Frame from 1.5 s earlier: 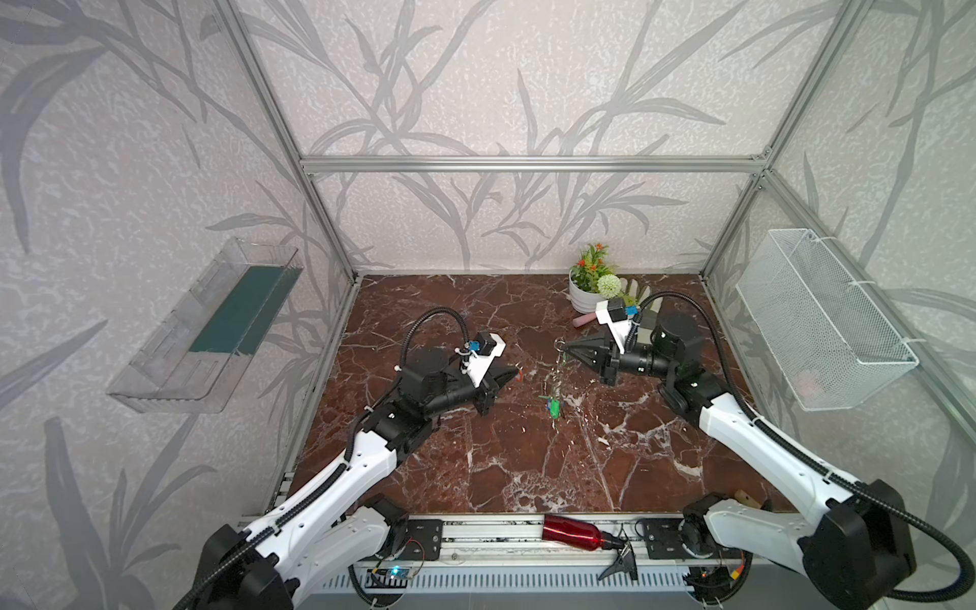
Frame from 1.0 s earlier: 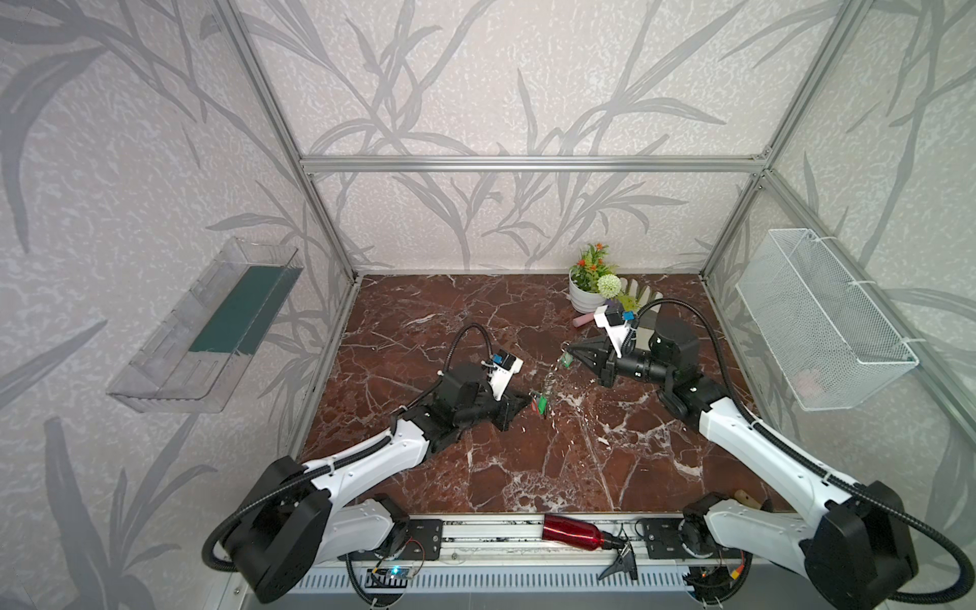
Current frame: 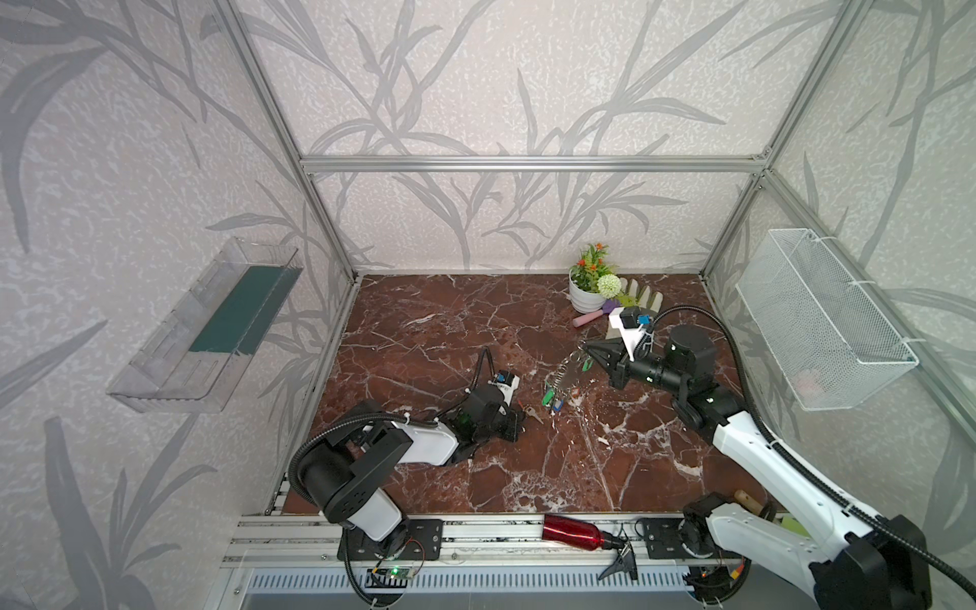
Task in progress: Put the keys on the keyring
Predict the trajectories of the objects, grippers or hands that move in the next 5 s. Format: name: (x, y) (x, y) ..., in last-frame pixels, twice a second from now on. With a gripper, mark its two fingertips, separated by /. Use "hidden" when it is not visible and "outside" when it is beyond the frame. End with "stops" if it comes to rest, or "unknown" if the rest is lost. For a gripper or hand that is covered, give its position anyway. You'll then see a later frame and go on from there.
left gripper: (526, 415)/(523, 422) (523, 394)/(518, 403) (520, 373)/(513, 384) (520, 347)/(518, 358) (538, 327)/(543, 340) (552, 330)/(553, 343) (557, 333)/(557, 344) (559, 338)/(559, 342) (557, 335)/(557, 339) stops
right gripper: (581, 343)/(581, 348) (575, 344)/(575, 348) (569, 344)/(569, 349) (564, 343)/(564, 348) (561, 339)/(561, 344) (562, 338)/(562, 342) (563, 338)/(563, 342) (563, 338)/(563, 343) (578, 325)/(574, 336) (592, 316)/(585, 330) (598, 317)/(589, 329)

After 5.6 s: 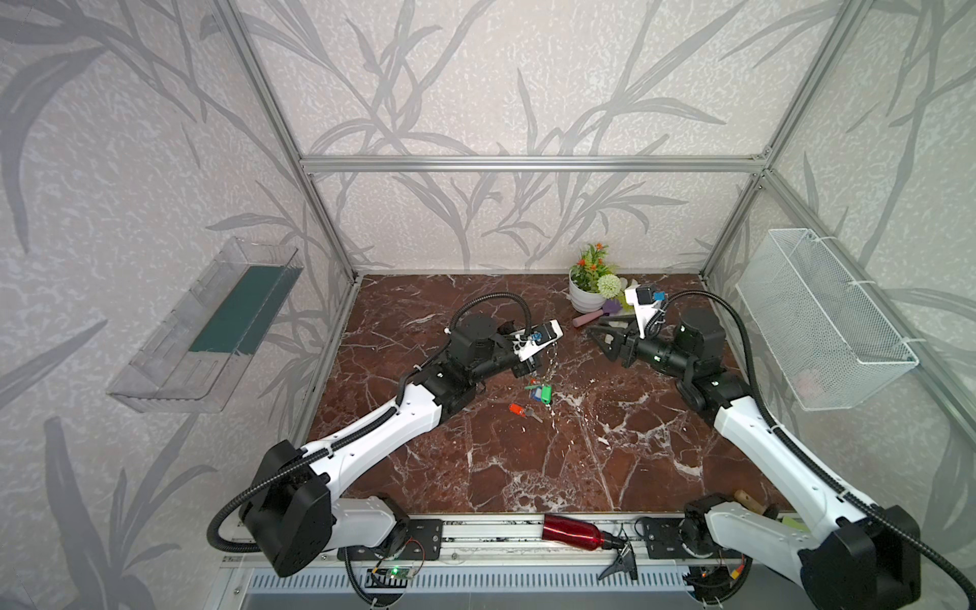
metal keyring with green and blue keys: (544, 371) (509, 376) (473, 381) (442, 393) (450, 396) stops
left gripper: (549, 337)/(549, 342) (506, 351)/(507, 355) (462, 365)/(466, 369) (432, 377)/(436, 380) stops
right gripper: (596, 319)/(587, 331) (571, 352)/(566, 364) (546, 386)/(545, 397) (515, 403)/(520, 415) (491, 400)/(496, 409) (482, 398)/(486, 406) stops

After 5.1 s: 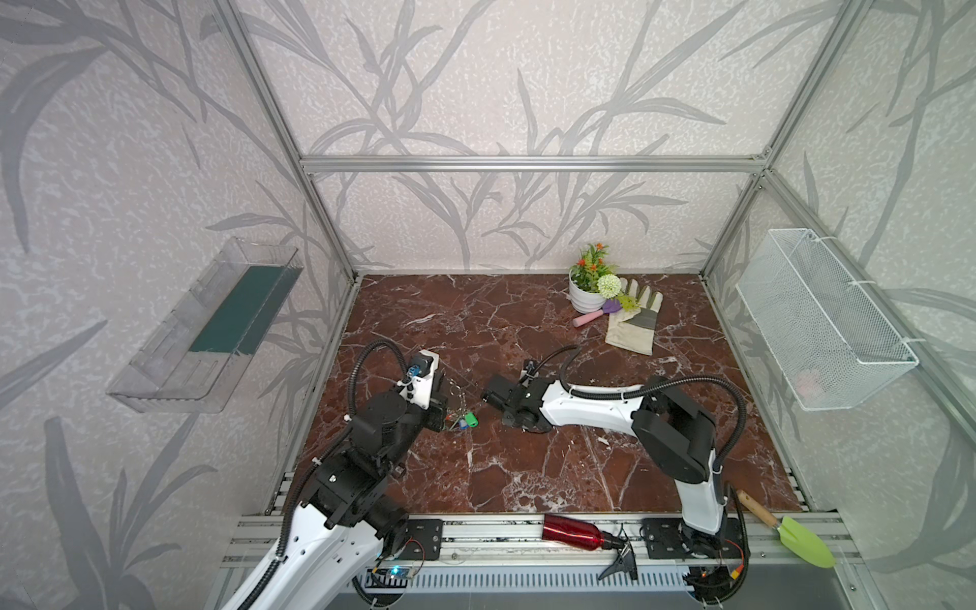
metal keyring with green and blue keys: (453, 403) (461, 404) (491, 408) (525, 401) (541, 403) stops
left gripper: (439, 378)/(444, 381) (451, 377)/(454, 380) (483, 379)/(484, 383) (522, 372)/(523, 377) (543, 372)/(545, 376) stops
right gripper: (483, 395)/(486, 400) (541, 390)/(542, 394) (561, 362)/(561, 366) (559, 365)/(559, 370) (555, 364)/(555, 368) stops

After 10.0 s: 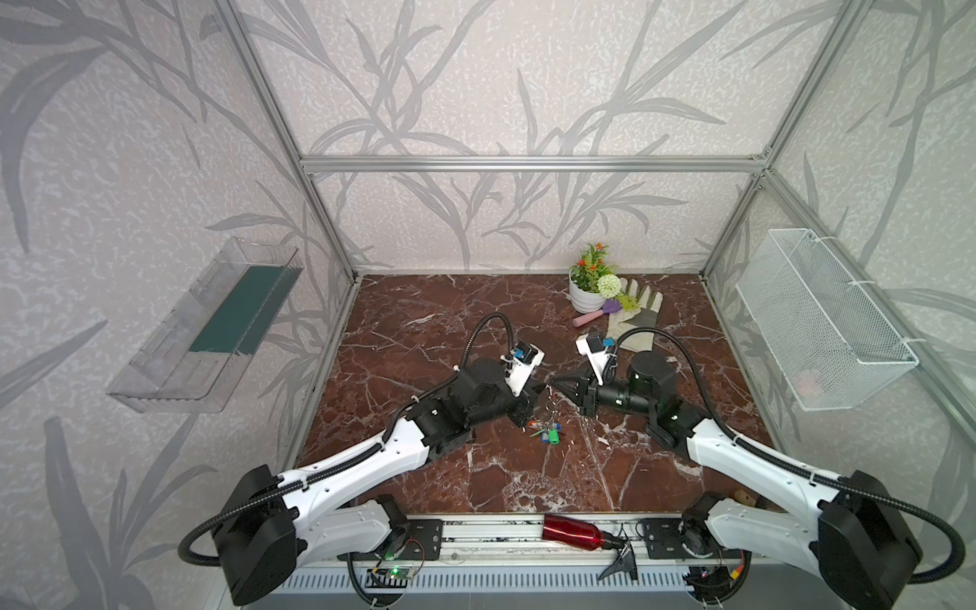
right gripper: (549, 378)/(549, 383) (549, 377)/(549, 382) (549, 377)/(549, 381) (551, 377)/(551, 381) (561, 372)/(561, 377) (569, 368)/(569, 373) (567, 366)/(567, 371) (556, 369)/(556, 373) stops

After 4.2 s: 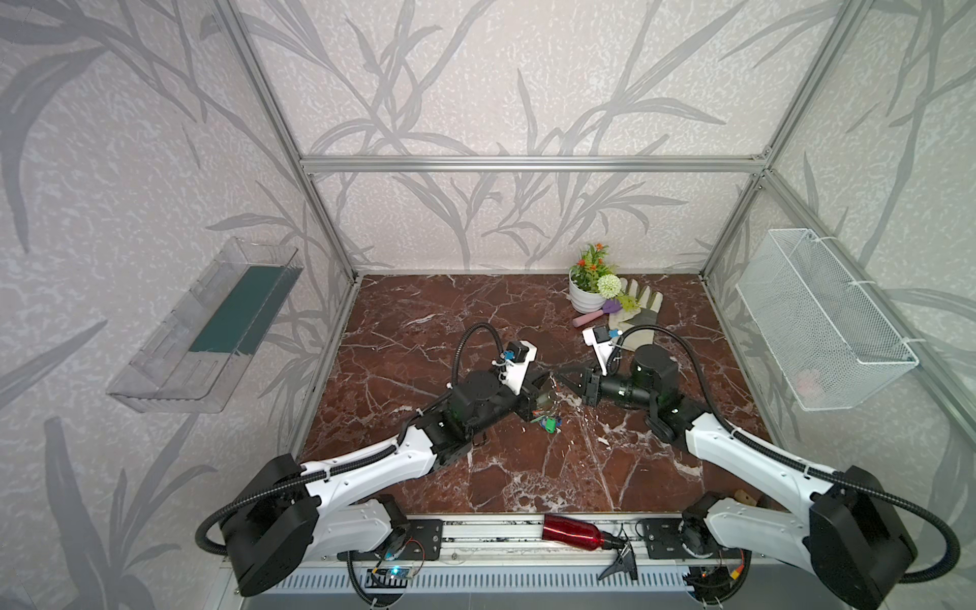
metal keyring with green and blue keys: (546, 400) (546, 400) (546, 401) (547, 403) (548, 407) (549, 409) (549, 407) (551, 406) (551, 402) (554, 392) (558, 379)
red-headed key: (555, 381) (554, 381) (554, 381) (554, 382) (555, 383) (557, 384) (557, 381) (558, 380) (561, 377) (565, 369) (570, 359)
left gripper: (549, 369)/(551, 374) (548, 370)/(550, 374) (548, 370)/(549, 375) (547, 372)/(549, 377) (549, 376)/(550, 380) (551, 377)/(552, 381) (551, 377)/(552, 381) (551, 374)/(552, 378) (554, 368)/(556, 372) (558, 356)/(560, 361) (563, 342)/(565, 347)
right gripper: (554, 371)/(554, 375) (553, 371)/(553, 375) (552, 371)/(552, 375) (552, 372)/(552, 376) (553, 375)/(553, 379) (555, 376)/(555, 381) (555, 374)/(555, 378) (560, 372)/(560, 377) (571, 351)/(569, 359) (581, 334)/(577, 344) (589, 322)/(584, 332)

